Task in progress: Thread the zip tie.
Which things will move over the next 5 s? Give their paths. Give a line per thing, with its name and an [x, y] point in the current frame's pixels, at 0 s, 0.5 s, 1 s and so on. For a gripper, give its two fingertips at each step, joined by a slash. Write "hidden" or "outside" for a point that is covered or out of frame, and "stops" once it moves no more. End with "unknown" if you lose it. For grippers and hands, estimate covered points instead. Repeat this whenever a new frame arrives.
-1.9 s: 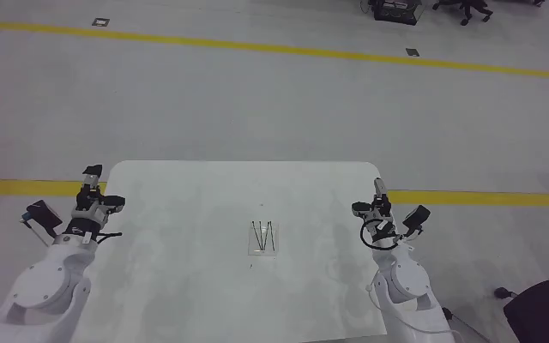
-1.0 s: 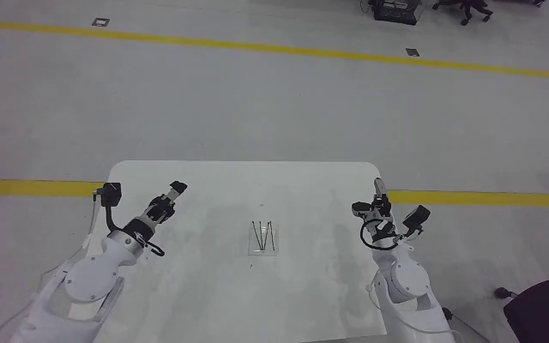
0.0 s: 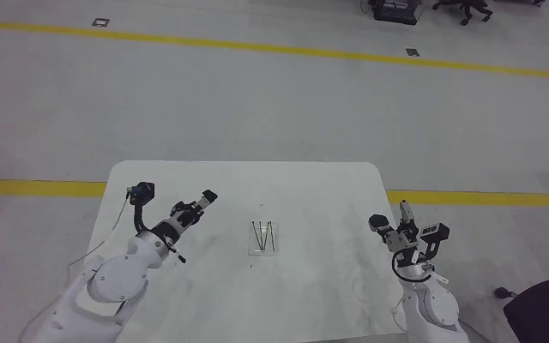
left gripper: [214, 194]/[197, 215] [244, 209]/[228, 225] [278, 224]/[260, 234] [287, 228]/[270, 236] [287, 234]/[270, 239] [287, 232]/[271, 236] [287, 227]/[271, 233] [289, 228]/[272, 233] [291, 232]/[274, 236] [285, 232]/[269, 237] [279, 233]/[264, 237]

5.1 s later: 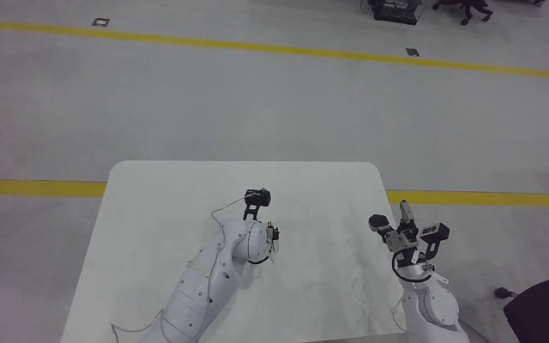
black zip tie: hidden hidden hidden hidden hidden hidden [281, 231] [290, 235] [299, 251] stops
left gripper: [278, 233]/[262, 237] [275, 234]/[260, 237] [274, 235]/[260, 237] [272, 235]/[261, 237] [273, 233]/[265, 235] [277, 230]/[272, 232] [282, 228]/[280, 229] [290, 230]/[288, 232] [300, 243]/[297, 244] [305, 245]/[302, 247] [303, 245]/[301, 248]
right gripper: [403, 202]/[373, 221] [403, 202]/[373, 221] [403, 202]/[373, 221] [403, 202]/[373, 221] [403, 202]/[373, 221] [403, 202]/[373, 221] [399, 204]/[370, 222] [378, 213]/[351, 228] [354, 219]/[333, 232] [336, 222]/[321, 233] [316, 225]/[310, 236]

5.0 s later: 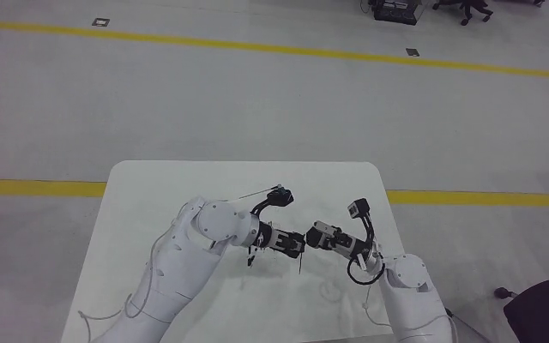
right gripper: [316, 225]/[310, 236] [303, 229]/[302, 236] [300, 232]/[299, 238] stops

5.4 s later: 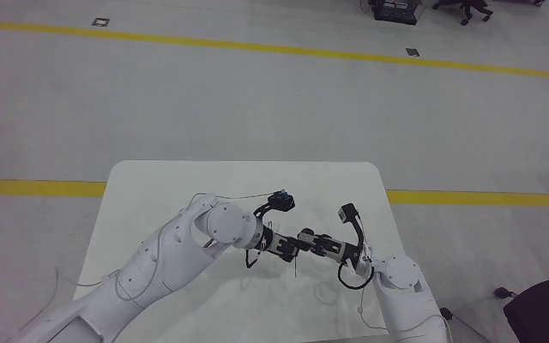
black zip tie: [296, 256] [296, 257] [296, 256] [296, 250] [301, 234] [302, 227] [295, 215] [295, 211] [296, 207] stops
left gripper: [298, 250]/[295, 252] [298, 250]/[295, 252] [298, 249]/[295, 250] [306, 247]/[292, 246] [315, 228]/[287, 229] [308, 218]/[284, 232] [303, 204]/[287, 226] [301, 199]/[288, 222] [299, 193]/[288, 219] [299, 191]/[290, 217] [302, 194]/[296, 214]
right gripper: [298, 235]/[298, 239] [298, 236]/[298, 240] [300, 236]/[300, 239] [303, 232]/[303, 235] [311, 219]/[311, 223] [314, 213]/[313, 217] [310, 206]/[308, 210] [310, 203]/[309, 207] stops

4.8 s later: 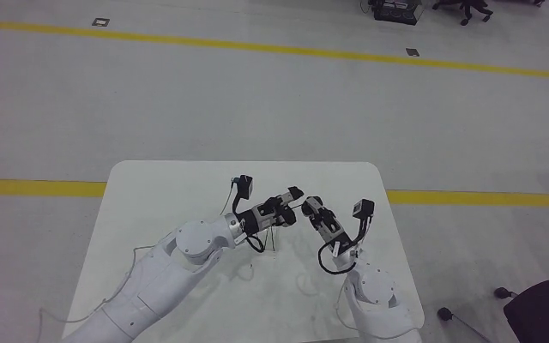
black zip tie: [293, 208] [291, 209] [291, 210] [290, 210] [289, 210] [288, 210] [285, 209] [280, 208] [261, 202] [225, 189] [197, 178]
left gripper: [300, 191]/[293, 217] [302, 196]/[296, 214] [301, 199]/[297, 214] [298, 205]/[296, 212] [296, 206]/[295, 211] [295, 207]/[295, 211] [292, 206]/[292, 209] [288, 205]/[288, 208] [268, 198]/[268, 202] [231, 184]/[232, 187] [202, 173]/[203, 176]
right gripper: [309, 200]/[306, 205] [307, 201]/[305, 206] [306, 202]/[305, 207] [306, 202]/[304, 208] [305, 202]/[304, 208] [309, 199]/[305, 209] [312, 199]/[306, 210] [313, 202]/[307, 213] [307, 204]/[302, 221] [285, 209]/[292, 227] [285, 209]/[292, 227]

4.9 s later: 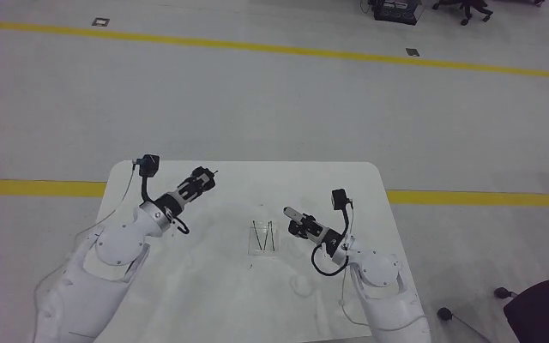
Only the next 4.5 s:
black zip tie: [204, 180] [190, 176] stops
left gripper: [209, 175]/[210, 178] [195, 171]/[196, 173] stops
right gripper: [285, 209]/[292, 227] [265, 217]/[280, 228] [247, 226]/[266, 230] [240, 232]/[256, 233] [239, 235]/[254, 235] [239, 236]/[254, 235] [241, 237]/[255, 236] [244, 239]/[257, 237] [246, 239]/[258, 237] [250, 236]/[259, 234]

